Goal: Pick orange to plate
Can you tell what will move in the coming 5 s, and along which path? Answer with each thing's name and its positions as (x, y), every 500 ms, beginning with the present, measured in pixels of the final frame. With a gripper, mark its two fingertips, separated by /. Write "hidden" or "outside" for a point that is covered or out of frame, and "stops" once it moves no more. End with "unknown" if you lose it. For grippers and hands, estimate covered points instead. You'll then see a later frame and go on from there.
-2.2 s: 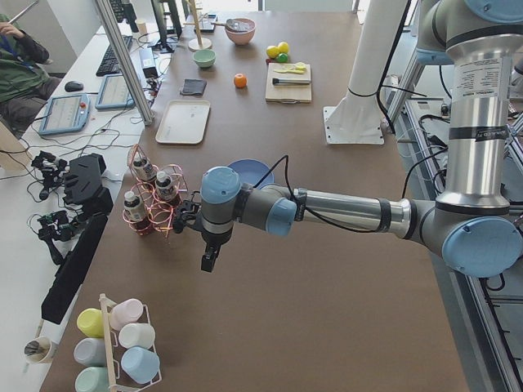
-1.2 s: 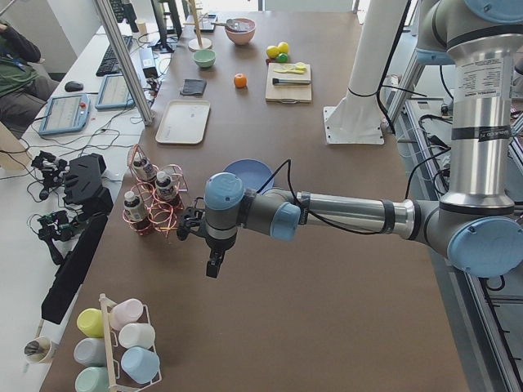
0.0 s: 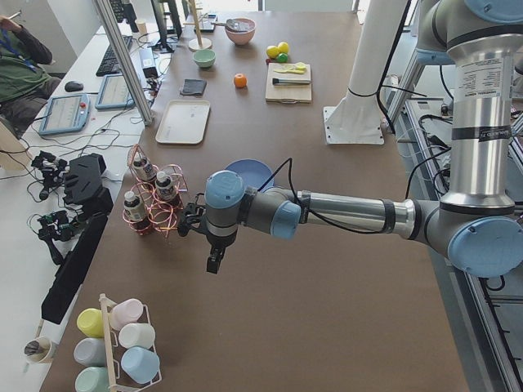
robot's left gripper: (215, 267)/(225, 240) (214, 256)/(224, 230) (213, 254)/(223, 227) (214, 257)/(225, 230) (218, 262)/(229, 235) (223, 267)/(235, 240) (225, 253)/(231, 225) (236, 217)/(238, 193) (244, 206)/(247, 185) (245, 204)/(249, 184) (245, 207)/(249, 192)

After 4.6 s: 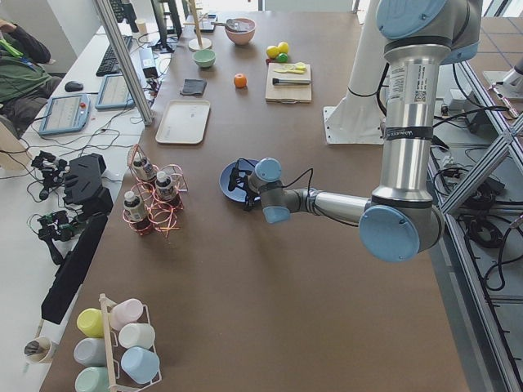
blue plate: (247, 179) (247, 174) (247, 170) (248, 165) (243, 142) (240, 121) (248, 118) (257, 115) stops
robot's left gripper: (245, 206)/(249, 187) (246, 205)/(249, 191) (247, 194)/(247, 193) (246, 187)/(246, 187) (239, 158)/(239, 157) (243, 136)/(243, 136) (253, 132)/(253, 132) (260, 130)/(260, 130) (257, 128)/(257, 127) (246, 132)/(246, 119) (235, 141)/(237, 125)
robot's right gripper: (250, 6)/outside (250, 6)/outside (250, 6)/(250, 0) (250, 6)/(251, 1) (251, 6)/(251, 0) (248, 10)/(248, 4) (237, 27)/(239, 21) (234, 42)/(236, 35) (235, 47)/(237, 39) (236, 58)/(238, 50) (235, 79)/(237, 71)

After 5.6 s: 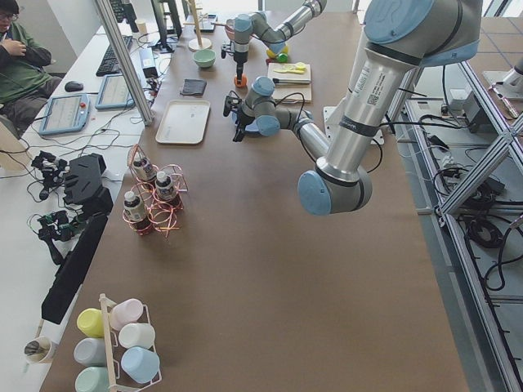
orange: (240, 81) (240, 81) (240, 81) (238, 80) (237, 80) (236, 80) (246, 94) (254, 104) (258, 110) (260, 115) (258, 115)
robot's left gripper: (234, 141)/(237, 125) (235, 141)/(237, 126) (235, 142)/(237, 126) (235, 142)/(237, 126) (235, 140)/(238, 125) (230, 142)/(233, 126) (215, 151)/(220, 135) (204, 161)/(211, 146) (203, 164)/(210, 149) stops
robot's right gripper: (238, 86)/(239, 77) (235, 83)/(237, 74) (235, 84)/(236, 74) (236, 88)/(237, 78) (236, 87)/(237, 80) (231, 84)/(232, 77) (239, 97)/(240, 90) (251, 113)/(252, 105) (255, 119)/(256, 110) stops

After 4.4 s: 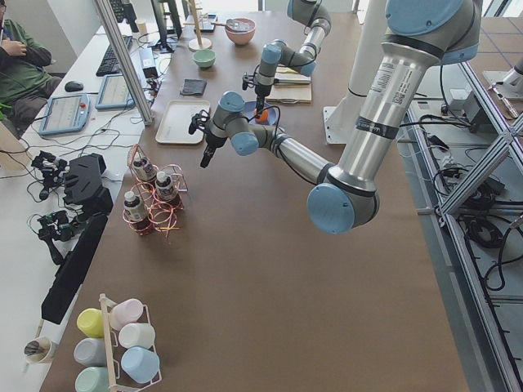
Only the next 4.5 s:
robot's left gripper: (203, 167)/(210, 151) (203, 167)/(209, 152) (203, 167)/(210, 151) (202, 166)/(209, 151) (202, 170)/(210, 154) (193, 204)/(205, 189) (197, 243)/(208, 223) (194, 260)/(207, 236) (210, 268)/(221, 242) (219, 280)/(227, 252)
robot's right gripper: (255, 120)/(256, 112) (253, 119)/(253, 111) (250, 120)/(251, 112) (247, 120)/(248, 110) (240, 109)/(242, 99) (231, 83)/(233, 73) (226, 48)/(225, 39) (236, 17)/(234, 10) (250, 10)/(250, 3) (255, 10)/(256, 4)

